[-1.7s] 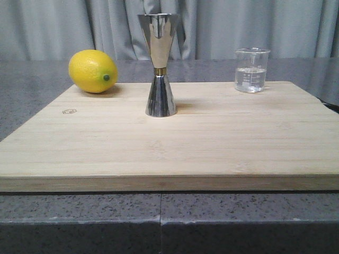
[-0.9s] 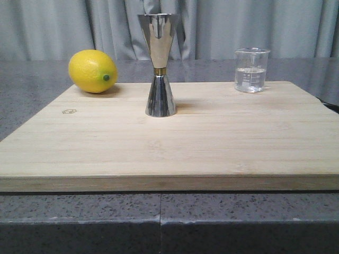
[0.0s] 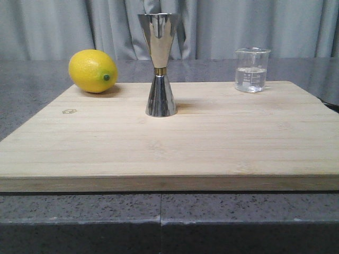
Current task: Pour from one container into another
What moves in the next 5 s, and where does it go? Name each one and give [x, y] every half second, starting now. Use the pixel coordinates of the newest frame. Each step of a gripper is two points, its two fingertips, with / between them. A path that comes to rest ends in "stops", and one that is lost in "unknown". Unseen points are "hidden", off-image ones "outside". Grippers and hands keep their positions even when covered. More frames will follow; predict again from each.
robot's left gripper: outside outside outside outside outside outside outside/[7, 37] [50, 50]/[57, 47] [76, 59]/[79, 60] [124, 60]/[130, 64] [169, 64]/[176, 69]

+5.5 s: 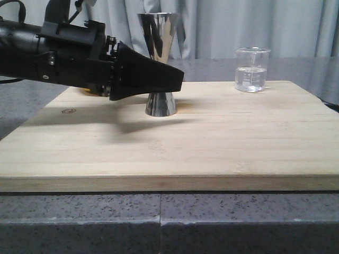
robot's left gripper: [172, 76]/[179, 81] [173, 77]/[177, 80] [174, 75]/[177, 77] [176, 67]/[178, 70] stops
robot's right gripper: outside outside outside outside outside [273, 20]/[312, 16] [256, 55]/[295, 53] [231, 69]/[266, 68] [219, 69]/[252, 67] [226, 69]/[259, 66] [219, 78]/[251, 74]

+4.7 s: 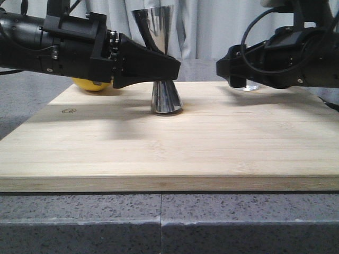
steel double-cone jigger: [160, 59] [160, 59] [160, 59] [160, 60] [174, 55] [184, 50] [182, 55] [182, 54] stops
small clear glass beaker: [246, 69] [246, 69] [245, 69] [253, 34] [248, 10] [229, 2] hidden hidden hidden hidden hidden
robot's left gripper: [176, 67]/[178, 70] [176, 67]/[178, 70] [176, 67]/[178, 70] [176, 69]/[178, 72] [191, 61]/[193, 63] [199, 61]/[201, 63] [198, 66]/[200, 68] [199, 62]/[201, 64] [198, 65]/[200, 68] [199, 63]/[201, 65] [199, 61]/[201, 63]
robot's right gripper: [223, 68]/[255, 65] [220, 79]/[250, 75] [225, 78]/[245, 75] [233, 43]/[253, 38] [229, 22]/[249, 14] [208, 14]/[226, 0] [203, 14]/outside [197, 6]/outside [193, 6]/outside [193, 0]/outside [196, 2]/outside

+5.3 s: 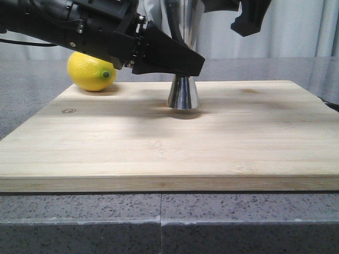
robot's right gripper: [196, 3]/outside [199, 4]/outside [200, 4]/outside [200, 5]/outside outside outside [203, 0]/outside [203, 1]/outside [203, 1]/outside [203, 1]/outside outside

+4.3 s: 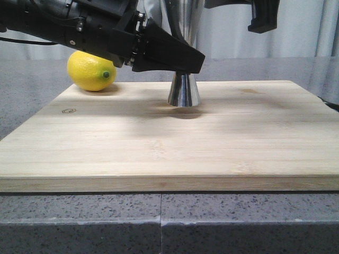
small clear glass beaker: hidden hidden hidden hidden hidden [291, 49] [287, 51] [281, 54] [275, 59] [269, 69] [267, 70]
robot's right gripper: [203, 1]/outside [203, 1]/outside outside outside [260, 31]/[282, 25] [271, 57]/[294, 55] [260, 79]/[282, 77] [258, 82]/[279, 80] [251, 69]/[272, 67] [247, 79]/[268, 78] [243, 74]/[273, 72]

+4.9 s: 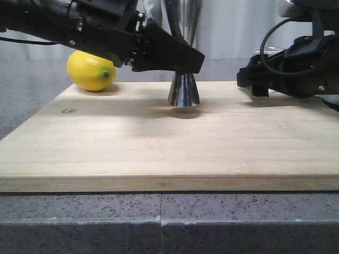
steel double-cone jigger: [184, 51] [182, 51] [180, 51] [179, 54] [178, 59] stops
robot's left gripper: [200, 60]/[202, 62] [198, 61]/[200, 63] [194, 56]/[197, 59] [193, 58]/[196, 61] [193, 66]/[196, 69] [192, 63]/[199, 70] [184, 58]/[195, 67] [167, 55]/[175, 64] [131, 39]/[137, 49] [15, 13]/[30, 22] outside
robot's right gripper: [243, 80]/[272, 78] [254, 9]/[288, 8] outside outside outside outside outside [260, 0]/outside outside outside outside

